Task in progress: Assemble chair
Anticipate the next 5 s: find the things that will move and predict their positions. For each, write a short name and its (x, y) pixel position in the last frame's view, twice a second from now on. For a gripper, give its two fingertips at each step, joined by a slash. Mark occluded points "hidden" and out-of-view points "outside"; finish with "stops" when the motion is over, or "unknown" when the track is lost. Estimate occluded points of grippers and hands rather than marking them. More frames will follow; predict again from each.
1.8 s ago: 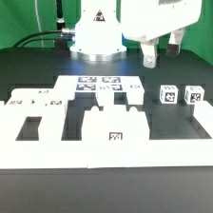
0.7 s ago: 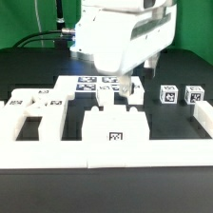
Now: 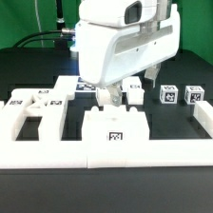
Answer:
white chair seat: (115, 126) (115, 126) (115, 126) (115, 126) (115, 126) (114, 126) (125, 129) (150, 130) (175, 130) stops
gripper: (120, 104)/(146, 92) (120, 113)/(156, 105) (119, 116)/(160, 112) (118, 129)/(157, 126) (130, 129)/(150, 127) (139, 128)/(141, 128) (146, 129)/(148, 129) (174, 134)/(176, 134) (203, 134)/(205, 134) (201, 133)/(203, 132) (175, 108)/outside

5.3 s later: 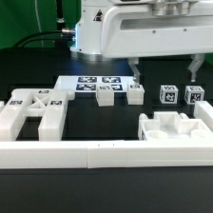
gripper: (150, 87)/(190, 85) (142, 85)/(182, 83) (125, 88)/(160, 86) (122, 86)/(157, 85) (117, 84)/(151, 85) (122, 90)/(155, 87) (122, 92)/(155, 89) (121, 95)/(153, 92) (122, 98)/(152, 95) (130, 96)/(144, 95) (134, 79)/(149, 77)

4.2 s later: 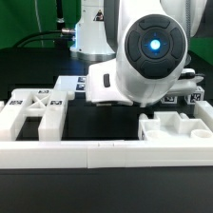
white chair leg: hidden hidden hidden (146, 73) (150, 74) (160, 74) (170, 77) (190, 82) (204, 91) (205, 103) (204, 107)
gripper: (126, 98)/(147, 96) (132, 88)/(146, 86) (134, 81)/(149, 79) (138, 73)/(154, 71) (139, 79)/(156, 77) (155, 66)/(173, 64) (169, 63)/(189, 61) (179, 68)/(199, 66) (197, 69)/outside (198, 86)/outside (197, 89)/outside

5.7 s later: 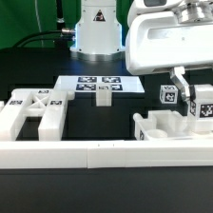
white chair seat: (173, 130) (174, 130) (174, 130) (174, 130) (174, 130) (174, 130) (173, 130) (183, 129) stops
white chair leg: (203, 112) (204, 113) (205, 113) (205, 113) (205, 113) (204, 113) (203, 113) (211, 112) stops
gripper: (194, 98)/outside (189, 102)/outside (186, 92)/outside (186, 88)/outside (184, 96)/outside (184, 102)/outside (196, 100)/outside (202, 99)/outside (202, 98)/outside (205, 97)/outside (201, 96)/outside

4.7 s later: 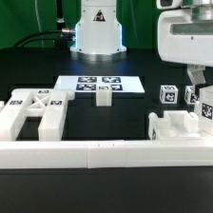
gripper: (205, 97)/outside (196, 95)/outside (192, 96)/outside (193, 104)/outside (205, 106)/outside (209, 106)/outside (208, 105)/outside (211, 104)/outside (211, 104)/outside (200, 102)/outside (192, 105)/outside

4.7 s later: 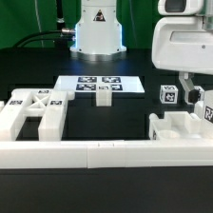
white chair seat: (185, 130) (184, 130) (182, 130) (181, 130) (183, 130) (185, 130) (185, 130) (185, 130) (185, 130) (185, 130) (182, 130)
gripper: (198, 103)/outside (192, 106)/outside (195, 108)/outside (206, 107)/outside (207, 107)/outside (210, 105)/outside outside (202, 100)/outside (196, 103)/outside (194, 108)/outside (205, 108)/outside

